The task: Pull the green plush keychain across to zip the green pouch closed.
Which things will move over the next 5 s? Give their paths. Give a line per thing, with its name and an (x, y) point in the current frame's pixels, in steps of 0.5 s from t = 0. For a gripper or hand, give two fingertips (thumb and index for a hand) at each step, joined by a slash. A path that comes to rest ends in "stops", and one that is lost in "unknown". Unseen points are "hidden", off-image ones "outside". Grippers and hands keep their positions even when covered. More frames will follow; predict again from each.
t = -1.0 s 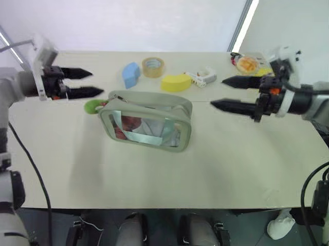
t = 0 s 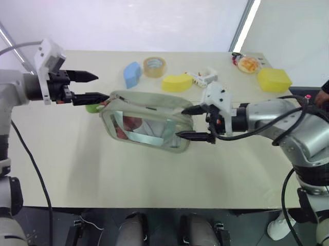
green zippered pouch: (148, 121) (147, 110) (146, 108) (147, 108) (147, 110) (147, 110) (149, 111) (151, 111) stops
green plush keychain: (96, 106) (99, 92) (105, 88) (103, 89) (106, 87) (106, 88) (110, 86) (112, 79) (113, 69) (130, 73) (135, 79)
left gripper: (99, 78)/(109, 97) (98, 78)/(109, 97) (100, 73)/(113, 92) (102, 76)/(114, 95) (94, 77)/(106, 94) (77, 76)/(90, 91) (95, 77)/(108, 89) (103, 71)/(112, 80) (108, 62)/(111, 67) (123, 69)/(125, 74) (120, 82)/(123, 90)
right gripper: (181, 112)/(175, 134) (178, 94)/(175, 99) (177, 91)/(175, 96) (177, 101)/(175, 106) (181, 103)/(178, 118) (176, 106)/(171, 118) (178, 110)/(175, 116) (181, 107)/(178, 112) (185, 101)/(182, 106) (183, 99)/(181, 104) (182, 99)/(180, 104)
human hand: (314, 106)/(318, 111) (309, 110)/(311, 116) outside (325, 114)/(326, 119) (307, 110)/(310, 114) (321, 115)/(323, 121) (325, 117)/(326, 122) (323, 115)/(325, 120) (324, 119)/(326, 124) (324, 122)/(326, 127) (321, 119)/(323, 124)

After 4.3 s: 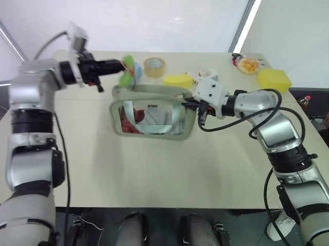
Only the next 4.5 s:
green plush keychain: (128, 71) (133, 77) (138, 82) (142, 86) (144, 86) (144, 86) (145, 86) (164, 82) (228, 86) (203, 126)
left gripper: (124, 64)/(125, 68) (121, 77)/(124, 84) (118, 90)/(122, 99) (117, 101)/(121, 111) (120, 105)/(123, 108) (120, 105)/(123, 108) (122, 105)/(124, 108) (124, 105)/(127, 108) (124, 107)/(126, 109) (125, 108)/(127, 111)
right gripper: (184, 99)/(181, 104) (183, 99)/(180, 104) (182, 100)/(179, 104) (182, 100)/(179, 105) (167, 84)/(163, 97) (147, 81)/(143, 99) (144, 89)/(141, 99) (164, 84)/(162, 89) (225, 84)/(223, 87) (197, 128)/(196, 131)
human hand: (325, 123)/(327, 128) (322, 120)/(324, 125) (319, 117)/(322, 123) (320, 117)/(322, 123) (321, 116)/(323, 121) (315, 110)/(317, 116) (320, 116)/(322, 121) (323, 117)/(325, 123) outside (319, 115)/(321, 121)

